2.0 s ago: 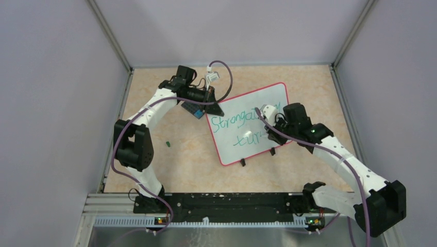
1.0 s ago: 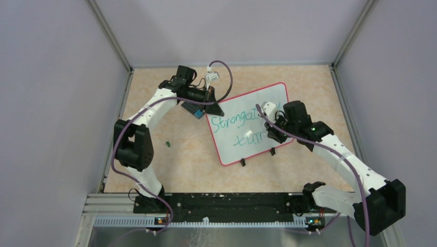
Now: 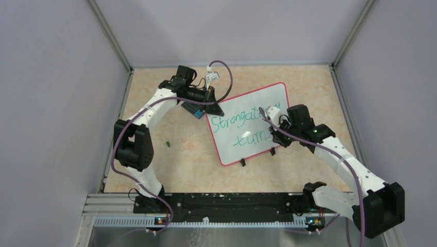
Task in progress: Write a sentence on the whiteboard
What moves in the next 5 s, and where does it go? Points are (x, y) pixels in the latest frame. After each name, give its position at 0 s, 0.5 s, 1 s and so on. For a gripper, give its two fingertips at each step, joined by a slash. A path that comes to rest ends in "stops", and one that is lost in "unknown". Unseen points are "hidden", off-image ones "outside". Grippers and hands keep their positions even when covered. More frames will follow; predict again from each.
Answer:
white marker pen: (275, 138) (275, 138) (276, 136) (271, 132) (266, 129) (261, 130) (257, 135) (255, 137) (255, 138) (253, 132) (250, 120)
green marker cap: (168, 144) (168, 144) (168, 144) (168, 144) (168, 144) hidden hidden hidden hidden hidden (180, 94)
robot's left gripper: (224, 115)/(224, 115) (224, 115)/(224, 115) (224, 115)/(224, 115) (224, 115)/(224, 115) (223, 100)/(228, 106) (180, 84)/(191, 90) (166, 132)/(176, 140) (164, 137)/(172, 144) (167, 143)/(172, 148) (171, 145)/(171, 145) (179, 94)/(179, 94)
robot's right gripper: (274, 139)/(275, 138) (274, 140)/(275, 139) (277, 136)/(278, 135) (276, 136)/(277, 135) (268, 126)/(269, 125) (261, 129)/(261, 127) (257, 136)/(257, 135) (256, 137)/(257, 136) (256, 138)/(257, 137) (256, 135)/(256, 134) (253, 120)/(253, 119)

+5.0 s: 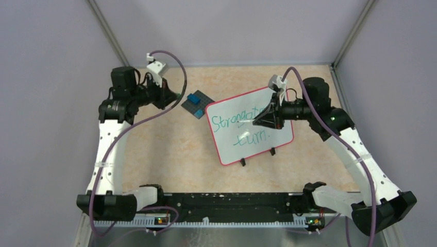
white marker pen: (251, 121) (242, 111) (232, 104) (227, 107) (224, 109) (223, 110) (223, 111) (223, 111) (223, 108) (223, 103) (223, 103)
green marker cap: (178, 96) (191, 97) (199, 108) (201, 107) (202, 107) (203, 109) (203, 111) (203, 112) (203, 109) (204, 103) (204, 103)
robot's left gripper: (178, 96)/(178, 96) (198, 98)/(198, 98) (198, 108)/(198, 108) (199, 106)/(199, 106) (201, 107)/(201, 107) (201, 112)/(201, 112) (202, 113)/(202, 113) (203, 113)/(203, 113) (203, 110)/(203, 110) (203, 104)/(203, 104) (204, 104)/(204, 104)
robot's right gripper: (253, 121)/(254, 119) (244, 104)/(245, 103) (232, 105)/(232, 104) (230, 108)/(230, 107) (226, 110)/(226, 109) (226, 111)/(226, 111) (226, 112)/(226, 111) (226, 111)/(226, 111) (225, 110)/(225, 109) (224, 104)/(224, 103) (224, 103)/(224, 103)

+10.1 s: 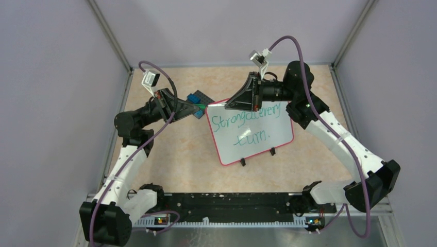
white marker pen: (222, 104) (222, 104) (222, 105) (221, 106) (221, 106) (220, 107) (220, 104) (219, 102) (213, 99) (195, 86) (187, 131)
green marker cap: (201, 106) (201, 106) (201, 106) (201, 106) (202, 106) (203, 107) (203, 105) (203, 102) (197, 99) (179, 85) (176, 124)
robot's left gripper: (199, 107)/(199, 107) (199, 107)/(199, 107) (199, 107)/(199, 107) (199, 107)/(199, 107) (200, 107)/(200, 107) (202, 108)/(202, 108) (204, 103)/(204, 103) (204, 103)/(204, 103) (197, 100)/(197, 100) (176, 81)/(176, 81) (175, 122)/(175, 122)
robot's right gripper: (225, 105)/(225, 104) (225, 105)/(224, 104) (224, 106)/(224, 105) (224, 106)/(224, 105) (224, 107)/(223, 106) (219, 108)/(219, 107) (214, 103)/(214, 103) (213, 104)/(213, 103) (224, 102)/(225, 96) (254, 92)/(258, 85) (267, 102)/(273, 95)

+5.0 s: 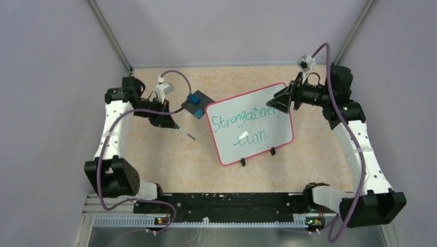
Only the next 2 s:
white marker pen: (186, 134) (189, 155) (194, 154) (202, 150) (203, 150)
green marker cap: (176, 127) (181, 145) (189, 143) (200, 138) (200, 138)
robot's left gripper: (176, 126)/(176, 126) (182, 146)/(182, 146) (181, 139)/(183, 140) (178, 127)/(185, 130) (166, 92)/(180, 97)
robot's right gripper: (267, 102)/(274, 95) (267, 107)/(274, 100) (267, 108)/(274, 102) (268, 108)/(276, 102) (301, 91)/(313, 87)

